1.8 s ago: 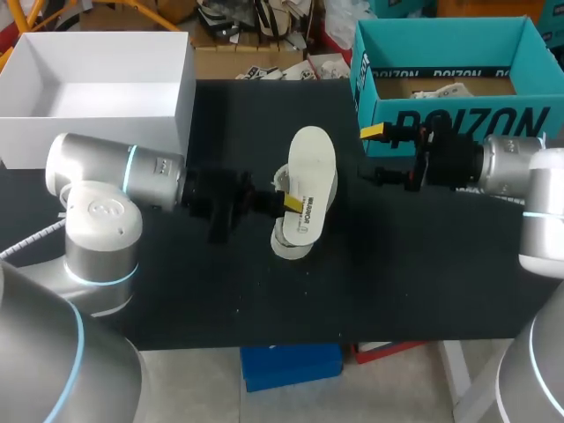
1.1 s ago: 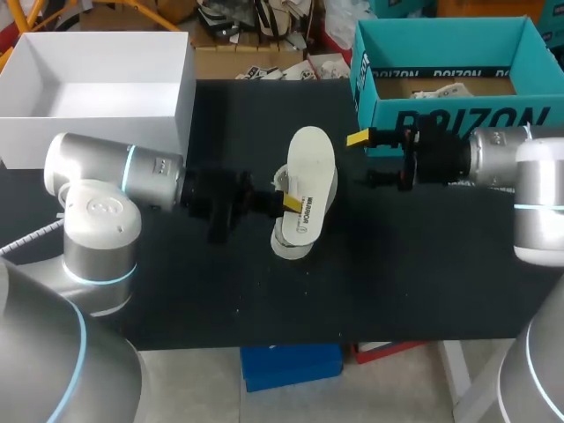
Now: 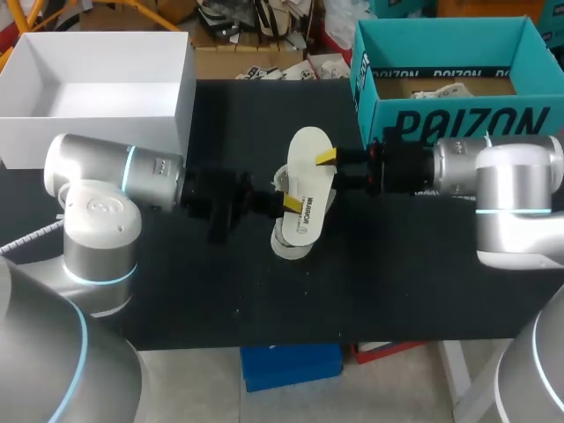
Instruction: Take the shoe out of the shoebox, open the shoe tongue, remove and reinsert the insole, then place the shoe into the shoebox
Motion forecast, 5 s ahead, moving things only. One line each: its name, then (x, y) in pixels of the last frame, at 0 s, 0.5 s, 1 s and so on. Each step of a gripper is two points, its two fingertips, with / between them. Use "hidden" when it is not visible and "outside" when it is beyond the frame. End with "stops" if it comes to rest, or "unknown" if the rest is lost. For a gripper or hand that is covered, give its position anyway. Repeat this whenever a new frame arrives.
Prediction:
robot's left gripper: (301, 210)/(300, 211) (301, 210)/(300, 211) (302, 210)/(298, 218) (302, 191)/(275, 220) (327, 182)/(286, 205) (333, 188)/(283, 199) (338, 187)/(287, 189) (339, 184)/(287, 186) (334, 153)/(285, 154) (336, 129)/(290, 130) (339, 112)/(295, 113)

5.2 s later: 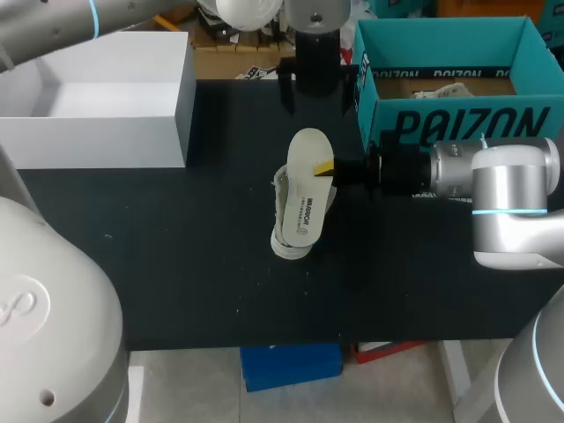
robot's left gripper: (342, 113)/(298, 114) (342, 131)/(295, 132) (337, 164)/(289, 165) (334, 194)/(283, 195) (330, 191)/(280, 198) (302, 182)/(263, 197) (292, 174)/(270, 197) (287, 172)/(274, 201) (281, 173)/(275, 204) (286, 174)/(283, 204) (298, 178)/(296, 191)

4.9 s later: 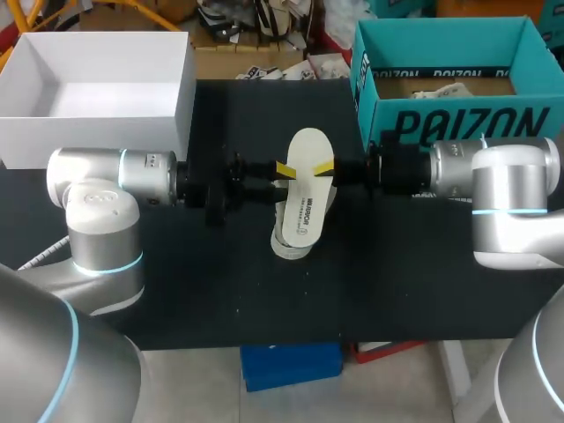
white insole: (308, 187) (308, 187) (308, 186) (298, 204) (287, 222) (276, 240) (262, 243) (259, 244) (266, 236) (274, 227) (283, 217)
robot's left gripper: (296, 176)/(294, 193) (305, 176)/(303, 188) (309, 184)/(308, 187) (312, 186)/(312, 188) (298, 209)/(297, 211) (279, 235)/(279, 237) (264, 242)/(262, 243) (263, 241)/(261, 242) (263, 238)/(262, 239) (274, 229)/(272, 230) (285, 218)/(284, 219)
robot's right gripper: (313, 173)/(313, 174) (313, 173)/(313, 174) (313, 173)/(313, 174) (314, 166)/(315, 176) (338, 167)/(342, 196) (369, 177)/(374, 207) (380, 178)/(390, 208) (396, 178)/(409, 209) (404, 183)/(420, 214) stops

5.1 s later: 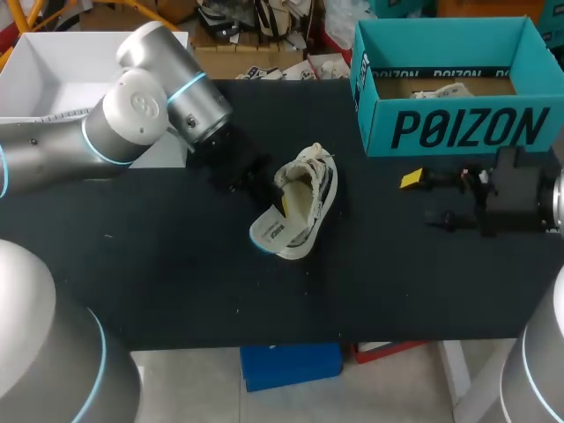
white insole: (285, 215) (290, 210) (290, 212) (291, 214) (295, 209) (297, 204) (301, 198) stops
robot's left gripper: (287, 216)/(286, 217) (296, 209)/(294, 210) (300, 207)/(283, 219) (292, 221)/(276, 230) (281, 227)/(279, 228) (287, 221)/(285, 222) (294, 208)/(292, 209) (298, 204)/(297, 205) (305, 206)/(289, 216) (292, 224)/(278, 232) (288, 226)/(287, 226)

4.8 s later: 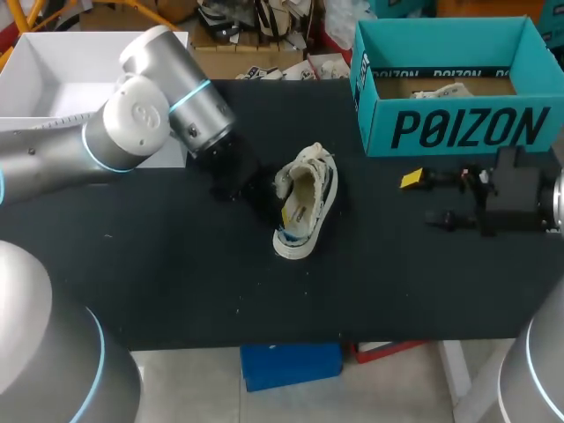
robot's left gripper: (288, 226)/(283, 229) (292, 220)/(291, 221) (294, 225)/(293, 226) (303, 210)/(280, 223) (291, 212)/(278, 216) (283, 228)/(283, 228) (286, 232)/(286, 232) (291, 227)/(291, 227) (296, 229)/(296, 229) (298, 237)/(298, 237) (302, 239)/(302, 239)

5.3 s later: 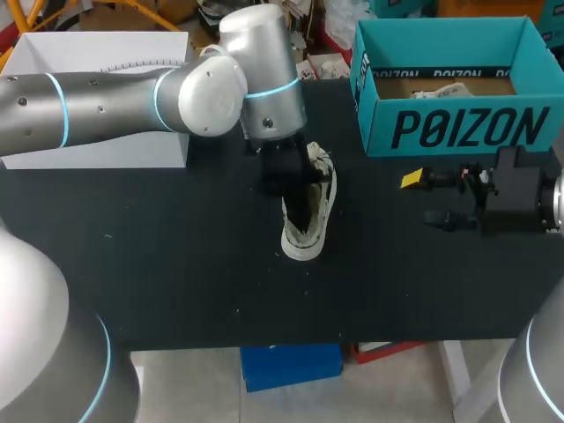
robot's left gripper: (307, 232)/(307, 232) (276, 196)/(276, 196) (239, 177)/(223, 194) (245, 172)/(217, 211) (220, 155)/(206, 197) (202, 163)/(196, 204) stops
robot's right gripper: (403, 184)/(420, 215) (403, 184)/(420, 215) (403, 184)/(420, 215) (403, 184)/(420, 215) (403, 184)/(420, 215) (403, 184)/(420, 215) (406, 182)/(424, 213) (386, 166)/(416, 190) (358, 150)/(398, 161) (351, 149)/(396, 153) (340, 159)/(386, 159)

